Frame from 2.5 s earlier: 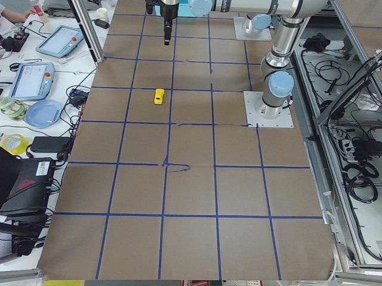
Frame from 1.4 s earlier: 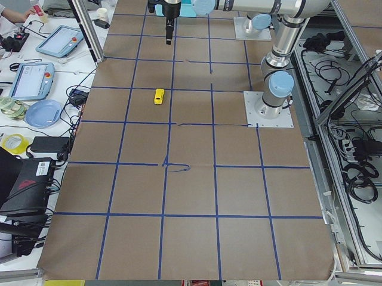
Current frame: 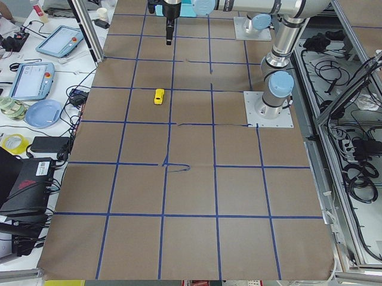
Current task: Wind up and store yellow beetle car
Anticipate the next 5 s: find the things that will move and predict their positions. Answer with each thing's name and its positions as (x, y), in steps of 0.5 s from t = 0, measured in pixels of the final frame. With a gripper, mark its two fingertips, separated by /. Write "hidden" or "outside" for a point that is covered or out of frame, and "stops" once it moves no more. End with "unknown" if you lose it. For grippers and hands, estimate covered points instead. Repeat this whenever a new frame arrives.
robot's left gripper: (169, 45)/(170, 33) (171, 46)/(172, 34) (174, 49)/(174, 37) (172, 60)/(175, 48) (163, 72)/(175, 63) (154, 84)/(170, 80) (151, 90)/(167, 90) (150, 94)/(165, 93) stops

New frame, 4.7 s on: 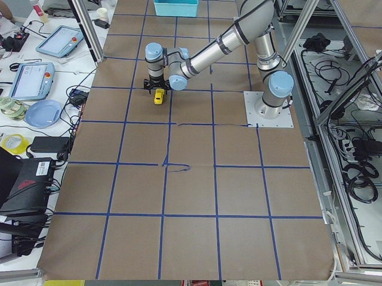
yellow beetle toy car: (159, 97) (159, 97) (158, 99) (157, 105) (158, 108) (158, 109) (159, 110) hidden hidden hidden hidden
robot's left gripper: (152, 93)/(166, 93) (153, 94)/(166, 94) (156, 94)/(163, 95) (155, 101)/(162, 101) (155, 109)/(162, 109) (156, 114)/(163, 113) (150, 112)/(166, 111) (150, 101)/(166, 99) (153, 83)/(168, 78) (155, 79)/(168, 73) (156, 69)/(167, 60)

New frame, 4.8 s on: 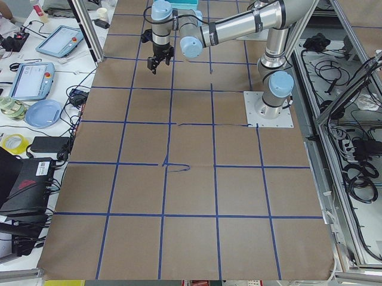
robot's left gripper: (155, 74)/(167, 66) (161, 55)/(169, 46) (170, 46)/(172, 35) (173, 45)/(172, 33) (173, 48)/(172, 36) stops
robot's right gripper: outside outside outside outside outside (181, 5)/outside (178, 17)/(176, 10) (176, 20)/(172, 13) (171, 15)/(164, 9) (167, 12)/(156, 7) (164, 12)/(152, 10)

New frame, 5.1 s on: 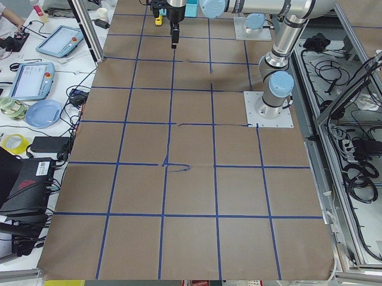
robot's right gripper: (163, 13)/(152, 11) (162, 16)/(150, 16) (163, 19)/(152, 19) (164, 19)/(153, 20) (162, 20)/(156, 20) (160, 14)/(154, 14) (162, 6)/(156, 5) outside outside outside (181, 2)/(176, 2)

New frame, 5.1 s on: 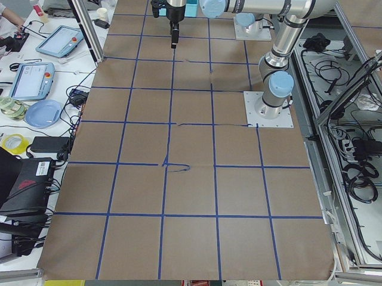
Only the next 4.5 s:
robot's right gripper: (181, 3)/(176, 3) (182, 4)/(177, 4) (184, 3)/(174, 3) outside outside outside outside outside outside outside

